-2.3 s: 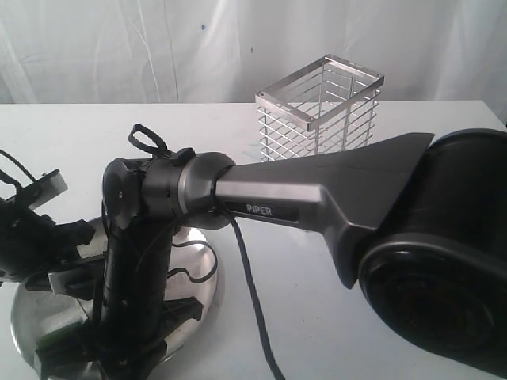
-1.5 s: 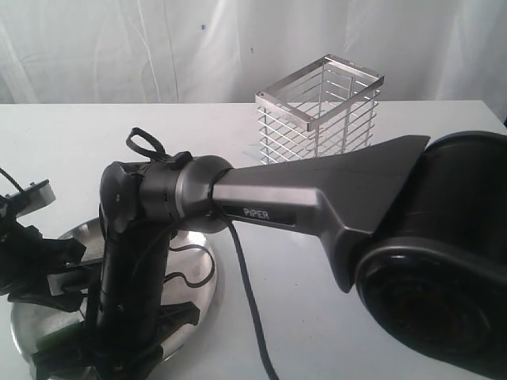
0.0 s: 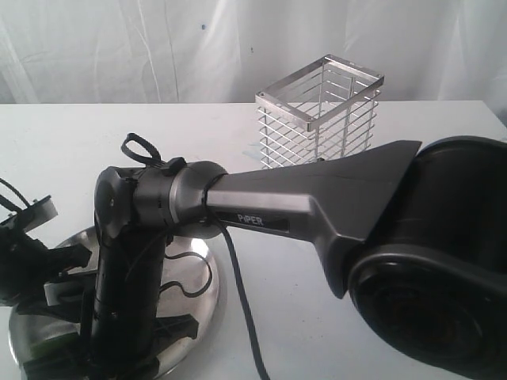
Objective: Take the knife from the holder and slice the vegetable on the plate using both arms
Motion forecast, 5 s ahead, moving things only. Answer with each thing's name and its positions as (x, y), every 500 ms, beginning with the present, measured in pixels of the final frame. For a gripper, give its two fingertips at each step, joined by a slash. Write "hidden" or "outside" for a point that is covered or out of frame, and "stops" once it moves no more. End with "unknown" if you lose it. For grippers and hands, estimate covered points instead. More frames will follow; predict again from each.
black-handled knife: (108, 370) (102, 366) (97, 362) (89, 364) (79, 369) (70, 375) (84, 368) (107, 342) (136, 305) (158, 290) (169, 276)
green cucumber piece: (57, 346) (52, 340) (46, 335) (39, 335) (31, 338) (22, 341) (26, 333) (31, 328) (31, 328) (31, 328) (36, 325)
round steel plate: (114, 301) (111, 303) (109, 305) (107, 307) (105, 309) (103, 310) (103, 307) (103, 301) stops
left gripper: (90, 253)/(81, 318) (80, 246)/(71, 305) (69, 239)/(61, 292) (64, 234)/(58, 284) (62, 230)/(61, 279) (59, 226)/(63, 274) (53, 216)/(57, 263) (32, 217)/(33, 263) (22, 279)/(10, 306) (29, 318)/(9, 331) (41, 320)/(22, 340)
right gripper: (113, 378)/(127, 378) (109, 378)/(123, 378) (105, 378)/(119, 378) (98, 378)/(112, 378) (89, 378)/(104, 378) (81, 378)/(95, 378) (93, 378)/(107, 378) (112, 371)/(127, 363) (141, 339)/(157, 328) (166, 323)/(182, 311) (179, 309)/(195, 298)

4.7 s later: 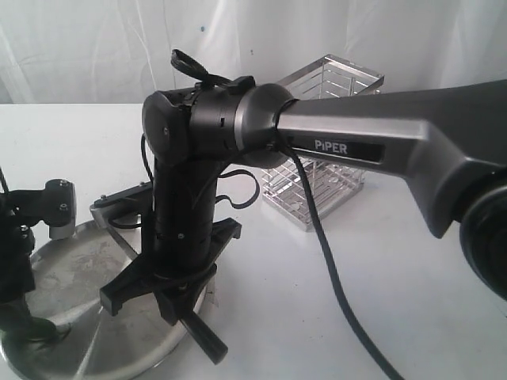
black-handled knife: (162, 289) (174, 267) (176, 262) (176, 261) (190, 291) (168, 317) (162, 329) (150, 339) (134, 315) (139, 311) (150, 314)
green cucumber piece: (31, 328) (39, 324) (63, 313) (90, 302) (95, 306) (95, 306) (95, 306) (95, 306) (95, 306) (97, 304) (107, 300)
left gripper: (33, 323)/(13, 336) (46, 318)/(29, 342) (64, 305)/(57, 334) (83, 291)/(89, 321) (73, 277)/(80, 306) (57, 237)/(65, 265) (64, 228)/(72, 257) (68, 223)/(77, 252) (72, 220)/(80, 250) (79, 224)/(86, 254) (90, 237)/(95, 264)
right gripper: (171, 322)/(187, 311) (184, 300)/(200, 290) (186, 295)/(203, 285) (185, 294)/(203, 284) (198, 322)/(215, 313) (176, 350)/(193, 340) (172, 365)/(190, 354) (162, 371)/(179, 361) (143, 349)/(160, 338) (149, 342)/(165, 331) (162, 343)/(178, 332)

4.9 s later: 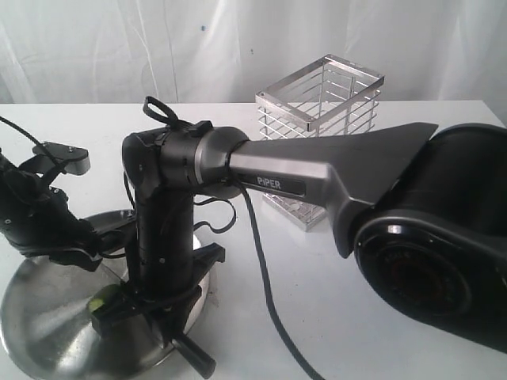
black-handled knife: (151, 315) (149, 310) (148, 304) (175, 320) (181, 324) (175, 323) (170, 315) (166, 303) (150, 301) (151, 305) (170, 280)
green cucumber piece: (107, 299) (107, 305) (107, 311) (107, 313) (107, 313) (106, 313) (108, 312) stops
left gripper: (92, 241)/(96, 268) (81, 221)/(89, 248) (70, 202)/(83, 228) (63, 222)/(77, 253) (68, 227)/(83, 260) (72, 225)/(87, 260) (72, 238)/(85, 274) (70, 252)/(81, 286) (70, 255)/(81, 289) (71, 254)/(82, 288) (76, 260)/(88, 293)
right gripper: (162, 344)/(177, 333) (165, 339)/(179, 326) (169, 333)/(181, 318) (200, 341)/(205, 323) (209, 343)/(212, 323) (207, 339)/(209, 319) (204, 328)/(205, 309) (200, 311)/(199, 292) (191, 302)/(188, 285) (192, 304)/(189, 287) (205, 288)/(205, 271)

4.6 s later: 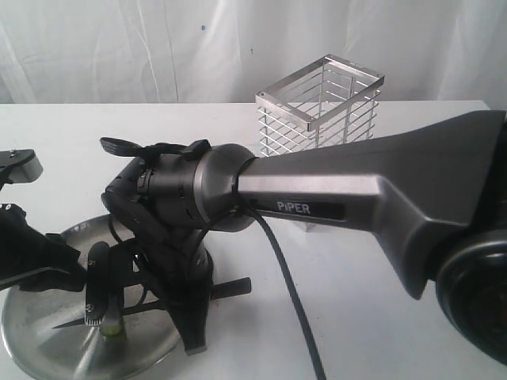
black-handled knife: (153, 306) (175, 274) (197, 242) (208, 218) (208, 218) (208, 214) (215, 221) (215, 223) (223, 214) (160, 268) (137, 301)
green cucumber piece: (111, 312) (111, 312) (111, 312) (111, 312) (111, 311) (116, 317) (99, 282) (96, 297) stops
left gripper: (71, 253)/(82, 288) (77, 261)/(90, 294) (83, 269)/(98, 300) (109, 285)/(120, 316) (132, 298)/(135, 327) (119, 310)/(109, 342) (97, 282)/(96, 313) (95, 280)/(86, 309) (52, 245)/(56, 274) (63, 223)/(67, 254) (76, 226)/(80, 258)
right gripper: (193, 305)/(189, 288) (208, 284)/(209, 267) (224, 263)/(229, 246) (231, 245)/(239, 230) (232, 245)/(240, 229) (234, 241)/(242, 225) (235, 250)/(245, 235) (232, 253)/(244, 239) (242, 242)/(253, 229) (178, 297)/(190, 283) (156, 332)/(169, 317)

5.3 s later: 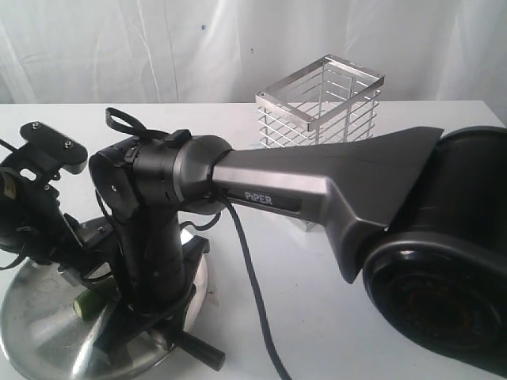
black-handled knife: (141, 318) (135, 317) (132, 312) (132, 311) (133, 320) (133, 328) (130, 323) (127, 320) (129, 322) (131, 325) (127, 322)
left gripper: (82, 241)/(87, 272) (70, 239)/(71, 263) (73, 231)/(65, 263) (58, 220)/(55, 266) (54, 211)/(55, 260) (55, 204)/(62, 251) (55, 199)/(66, 245) (57, 197)/(70, 243) (66, 211)/(73, 257) (75, 224)/(75, 270) (74, 243)/(76, 285)
right gripper: (162, 344)/(174, 330) (154, 345)/(166, 331) (147, 340)/(161, 325) (146, 339)/(160, 324) (149, 350)/(162, 335) (150, 359)/(163, 344) (145, 352)/(158, 338) (141, 348)/(154, 334) (144, 350)/(157, 335) (147, 352)/(159, 337) (141, 345)/(152, 330)

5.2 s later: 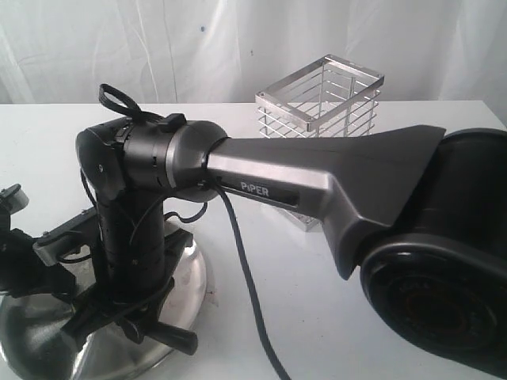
black-handled knife: (124, 320) (124, 325) (124, 333) (122, 333) (122, 333) (122, 334) (122, 333) (118, 327) (120, 326) (120, 325) (124, 322)
left gripper: (71, 252)/(75, 291) (73, 252)/(77, 290) (73, 247)/(78, 290) (76, 234)/(82, 282) (74, 225)/(67, 268) (71, 237)/(68, 283) (65, 237)/(68, 286) (43, 201)/(50, 252) (38, 222)/(51, 283) (47, 227)/(62, 286) (59, 226)/(76, 285)
right gripper: (135, 340)/(147, 325) (132, 346)/(145, 332) (135, 360)/(147, 345) (132, 363)/(146, 349) (132, 363)/(146, 349) (133, 364)/(146, 350) (133, 364)/(147, 350) (130, 357)/(144, 343) (132, 356)/(145, 342) (132, 356)/(146, 341) (135, 352)/(150, 338)

